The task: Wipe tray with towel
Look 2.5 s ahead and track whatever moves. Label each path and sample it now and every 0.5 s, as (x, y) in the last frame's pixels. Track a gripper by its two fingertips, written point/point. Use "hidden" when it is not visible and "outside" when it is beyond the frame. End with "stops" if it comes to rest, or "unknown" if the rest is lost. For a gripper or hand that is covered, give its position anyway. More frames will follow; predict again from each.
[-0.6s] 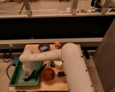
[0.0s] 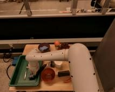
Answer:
small dark grey towel: (32, 77) (33, 71) (31, 67) (29, 69) (27, 73) (27, 77)
robot's right gripper: (33, 75)/(33, 75) (35, 70)/(35, 69) (34, 66)/(33, 66) (30, 68)/(30, 68) (30, 71)/(29, 70) (30, 76)/(29, 75)

